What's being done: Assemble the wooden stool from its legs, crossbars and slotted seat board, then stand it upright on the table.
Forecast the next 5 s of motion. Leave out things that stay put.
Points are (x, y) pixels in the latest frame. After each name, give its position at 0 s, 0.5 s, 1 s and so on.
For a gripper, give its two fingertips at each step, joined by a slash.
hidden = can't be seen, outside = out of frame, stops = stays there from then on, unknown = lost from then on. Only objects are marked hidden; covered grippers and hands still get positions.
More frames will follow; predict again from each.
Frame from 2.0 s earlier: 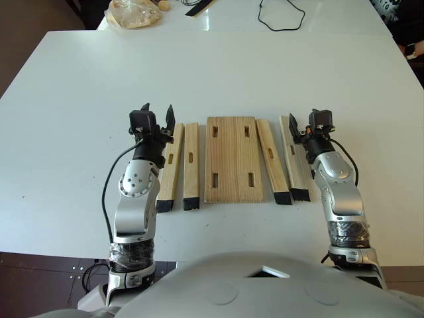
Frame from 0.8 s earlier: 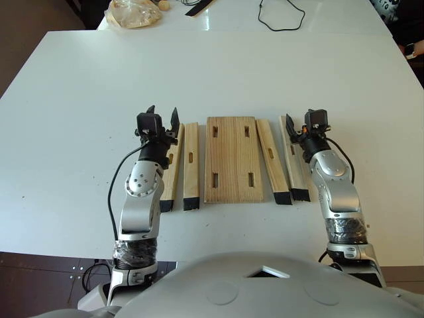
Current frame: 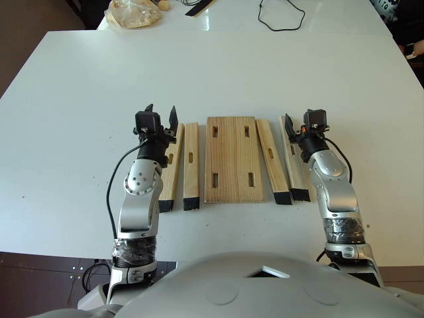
short wooden crossbar: hidden hidden hidden (151, 162) (148, 160) (151, 134) (201, 28) (290, 79) (277, 100) (289, 117) (301, 133)
left gripper: (152, 103)/(174, 105) (150, 105)/(172, 107) (148, 123)/(169, 125) (141, 157)/(159, 160) (138, 165)/(151, 169) (140, 146)/(152, 150) (183, 54)/(199, 64) (245, 106)/(253, 127) (241, 121)/(247, 141) (231, 126)/(238, 145) (221, 131)/(230, 148)
right gripper: (286, 113)/(308, 109) (286, 113)/(309, 109) (295, 115)/(318, 112) (312, 120)/(337, 120) (313, 122)/(337, 122) (306, 112)/(329, 110) (284, 61)/(298, 52) (286, 102)/(265, 70) (264, 122)/(255, 99) (279, 131)/(275, 113) (294, 140)/(295, 128)

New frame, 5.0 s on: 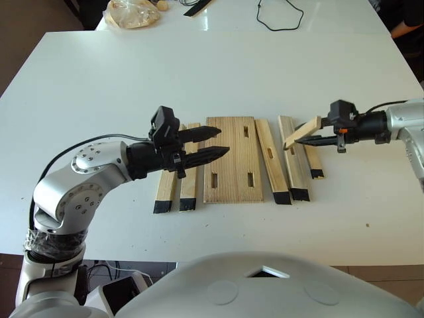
short wooden crossbar: (301, 133) (306, 131) (310, 129) (314, 127) (315, 140) (315, 136) (307, 139) (312, 137) stops
pale slotted wooden leg: (294, 158) (296, 156) (297, 153) (299, 150) (303, 158) (301, 158) (300, 162) (302, 159) stops
left gripper: (221, 131)/(230, 148) (223, 134)/(232, 152) (225, 137)/(234, 155) (227, 140)/(237, 158) (229, 142)/(238, 160) (231, 145)/(240, 164) (230, 147)/(238, 166) (229, 146)/(237, 165) (228, 145)/(236, 164) (227, 146)/(235, 165) (226, 150)/(234, 168)
right gripper: (294, 140)/(295, 128) (298, 139)/(299, 126) (302, 137)/(303, 124) (306, 135)/(307, 123) (309, 148)/(307, 134) (308, 144)/(307, 133) (291, 159)/(291, 144) (300, 121)/(301, 100) (292, 87)/(295, 64) (278, 117)/(282, 98) (282, 175)/(283, 155)

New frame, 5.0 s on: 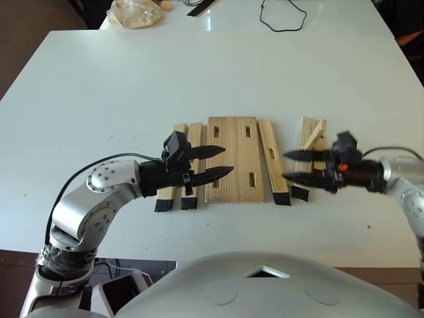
short wooden crossbar: (314, 136) (310, 133) (303, 128) (301, 130) (302, 131) (312, 105) (329, 68) (322, 83) (310, 104) (290, 110) (255, 119)
pale slotted wooden leg: (303, 159) (300, 155) (295, 149) (295, 149) (292, 146) (282, 116) (261, 87) (243, 111) (238, 128) (226, 130) (201, 133)
left gripper: (226, 150)/(234, 168) (225, 153)/(234, 170) (224, 156)/(234, 174) (226, 156)/(235, 174) (227, 156)/(236, 174) (222, 138)/(233, 154) (224, 108)/(239, 127) (243, 111)/(257, 136) (248, 128)/(261, 148) (235, 130)/(247, 149) (208, 131)/(219, 149)
right gripper: (282, 175)/(283, 155) (295, 194)/(297, 174) (305, 170)/(312, 151) (292, 163)/(308, 147) (288, 164)/(305, 151) (283, 143)/(302, 133) (273, 134)/(291, 116) (273, 161)/(283, 134) (267, 172)/(274, 142) (277, 165)/(279, 138) (291, 149)/(291, 132)

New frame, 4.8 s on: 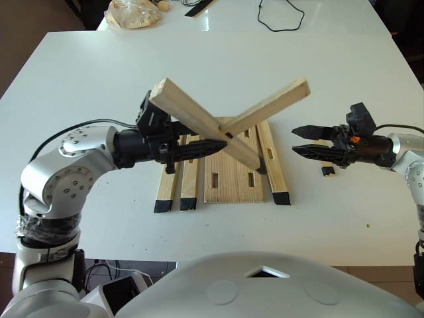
short wooden crossbar: (264, 109) (240, 133) (229, 153) (235, 165) (237, 170) (239, 162) stops
pale slotted wooden leg: (208, 127) (190, 142) (182, 155) (188, 162) (191, 165) (194, 160) stops
slotted wooden leg: (170, 168) (170, 168) (170, 168) (170, 168) (170, 168) (170, 168) (170, 168) (170, 168) (170, 168) (162, 164) (157, 157)
left gripper: (216, 125)/(227, 143) (196, 139)/(207, 158) (187, 151)/(197, 171) (194, 159)/(202, 178) (197, 162)/(205, 181) (199, 156)/(207, 174) (180, 165)/(184, 185) (167, 170)/(178, 186) (162, 174)/(175, 186) (149, 171)/(164, 182) (142, 165)/(158, 175)
right gripper: (291, 148)/(291, 131) (290, 149)/(291, 132) (288, 150)/(291, 133) (285, 152)/(288, 135) (281, 154)/(284, 138) (280, 156)/(284, 140) (280, 158)/(284, 142) (286, 162)/(293, 146) (285, 163)/(293, 148) (283, 164)/(291, 149) (284, 160)/(292, 144)

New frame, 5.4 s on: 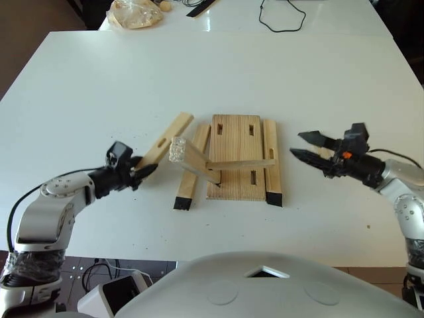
slotted wooden leg: (160, 148) (215, 67) (267, 49) (290, 59) (287, 56) (287, 52) (314, 64) (321, 110) (311, 141) (305, 149) (298, 156)
left gripper: (144, 158)/(158, 164) (184, 89)/(202, 110) (209, 76)/(225, 105) (217, 86)/(231, 118) (219, 91)/(232, 127) (222, 80)/(233, 117) (198, 65)/(210, 95) (176, 114)/(186, 139) (179, 150)/(186, 173) (187, 157)/(195, 179) (194, 162)/(203, 183)
right gripper: (290, 149)/(297, 134) (291, 97)/(285, 66) (276, 89)/(263, 48) (259, 100)/(257, 65) (253, 98)/(260, 72) (253, 92)/(262, 69) (279, 97)/(286, 76) (292, 137)/(298, 118) (288, 164)/(292, 146) (283, 170)/(287, 153) (279, 177)/(281, 160)

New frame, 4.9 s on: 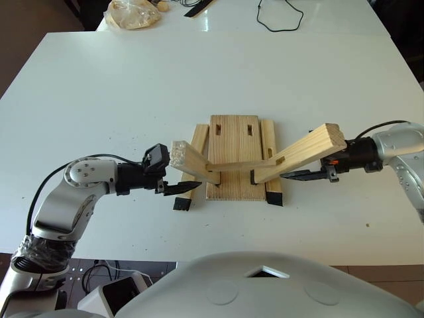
short wooden crossbar: (241, 166) (241, 166) (242, 166) (233, 168) (233, 168) (232, 168) (231, 167) (230, 165) (233, 163) (229, 160) (229, 160)
pale slotted wooden leg: (194, 164) (195, 166) (195, 164) (187, 162) (186, 162) (185, 161) (184, 159) (185, 156) (188, 153) (184, 150) (184, 150)
slotted wooden leg: (299, 155) (295, 157) (291, 158) (284, 162) (284, 163) (282, 164) (279, 165) (276, 165) (279, 163) (275, 159) (275, 159)
left gripper: (193, 162)/(202, 183) (197, 163)/(206, 184) (199, 164)/(208, 184) (201, 164)/(209, 185) (199, 167)/(207, 189) (198, 167)/(207, 188) (199, 166)/(207, 186) (200, 164)/(208, 185) (202, 163)/(211, 183) (199, 160)/(207, 180) (198, 164)/(206, 184)
right gripper: (280, 176)/(282, 158) (277, 179)/(278, 163) (278, 176)/(278, 165) (277, 175)/(277, 165) (304, 164)/(302, 149) (318, 160)/(313, 134) (311, 165)/(303, 123) (301, 163)/(292, 113) (292, 146)/(284, 98) (290, 123)/(288, 86) (281, 144)/(282, 116)

